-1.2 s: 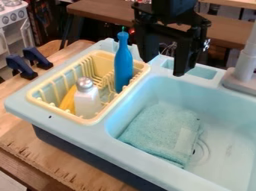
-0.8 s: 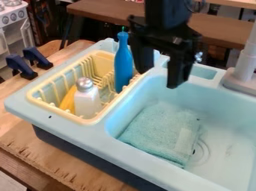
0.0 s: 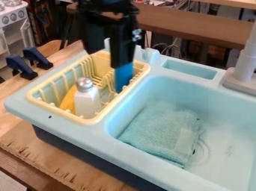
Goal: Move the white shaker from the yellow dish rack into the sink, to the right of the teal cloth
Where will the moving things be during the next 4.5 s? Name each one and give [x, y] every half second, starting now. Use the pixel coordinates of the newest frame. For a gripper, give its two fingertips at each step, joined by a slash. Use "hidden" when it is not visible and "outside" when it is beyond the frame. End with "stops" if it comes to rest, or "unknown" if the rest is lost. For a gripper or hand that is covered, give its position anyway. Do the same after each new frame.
white salt shaker: [87, 100] [87, 100] [87, 100] [87, 100] [87, 100] [102, 76] [133, 69] [181, 98] [204, 136] [216, 141]
black robot gripper: [91, 53]/[116, 67] [65, 60]/[86, 73] [62, 70]/[83, 80] [70, 82]/[92, 91] [68, 89]/[86, 96] [85, 61]/[101, 68] [116, 52]/[132, 59] [165, 80]/[182, 89] [192, 119]/[210, 131] [208, 125]/[226, 138]

